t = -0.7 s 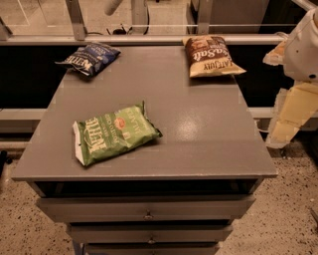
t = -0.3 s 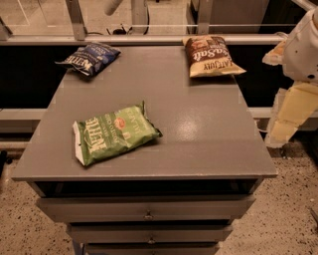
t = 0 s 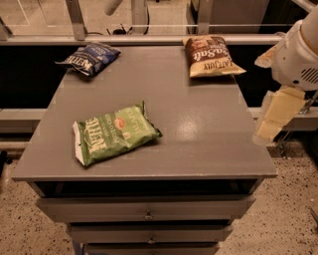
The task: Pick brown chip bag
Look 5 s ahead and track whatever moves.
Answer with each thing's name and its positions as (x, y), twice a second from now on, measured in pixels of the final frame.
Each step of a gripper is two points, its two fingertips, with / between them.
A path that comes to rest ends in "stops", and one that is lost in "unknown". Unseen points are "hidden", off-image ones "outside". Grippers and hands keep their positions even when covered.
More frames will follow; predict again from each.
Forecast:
brown chip bag: (210, 57) (210, 57) (210, 57) (210, 57) (210, 57) (210, 57) (208, 57) (204, 57) (203, 55) (199, 55) (186, 52)
robot gripper: (259, 142)/(256, 63) (225, 130)/(228, 64) (212, 115)/(218, 59) (208, 98)/(216, 51) (205, 82)/(215, 43) (203, 80)/(214, 44) (202, 81)/(213, 47) (201, 83)/(211, 51) (203, 76)/(209, 57) (202, 62)/(204, 57) (185, 50)/(187, 46)

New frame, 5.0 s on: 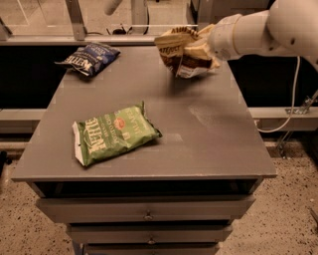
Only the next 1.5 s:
brown chip bag: (186, 52) (168, 49) (159, 47) (153, 47)
robot gripper: (185, 50)/(187, 46) (169, 48)/(171, 44) (161, 47)/(163, 43) (157, 47)/(159, 43)

